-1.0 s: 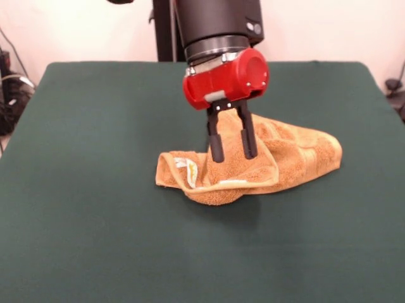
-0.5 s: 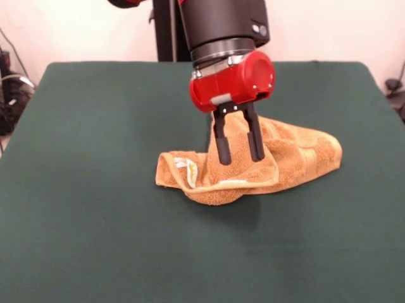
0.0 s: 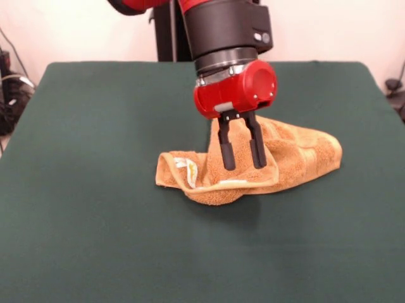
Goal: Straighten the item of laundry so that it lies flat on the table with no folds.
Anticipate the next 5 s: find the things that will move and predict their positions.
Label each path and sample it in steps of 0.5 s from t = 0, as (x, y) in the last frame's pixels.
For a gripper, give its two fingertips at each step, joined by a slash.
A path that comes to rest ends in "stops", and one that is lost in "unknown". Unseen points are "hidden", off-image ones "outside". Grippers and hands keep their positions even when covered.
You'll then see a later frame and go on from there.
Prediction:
gripper: (259, 170)/(237, 170) (260, 179)/(241, 178) (262, 185)/(244, 182) (265, 193)/(248, 190) (250, 199)/(235, 194) (211, 193)/(198, 185) (162, 177)/(162, 177) (138, 169)/(138, 169) (133, 171)/(131, 169) (127, 174)/(120, 165) (168, 175)/(160, 165)

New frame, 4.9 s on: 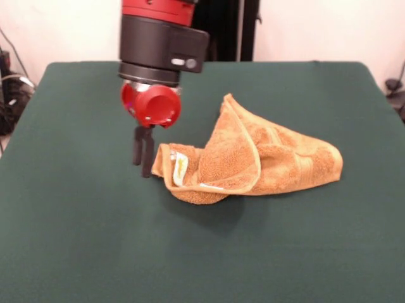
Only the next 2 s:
gripper: (148, 174)/(141, 164) (172, 175)/(164, 165) (152, 174)/(146, 164) (153, 176)/(147, 166) (144, 168)/(138, 159)

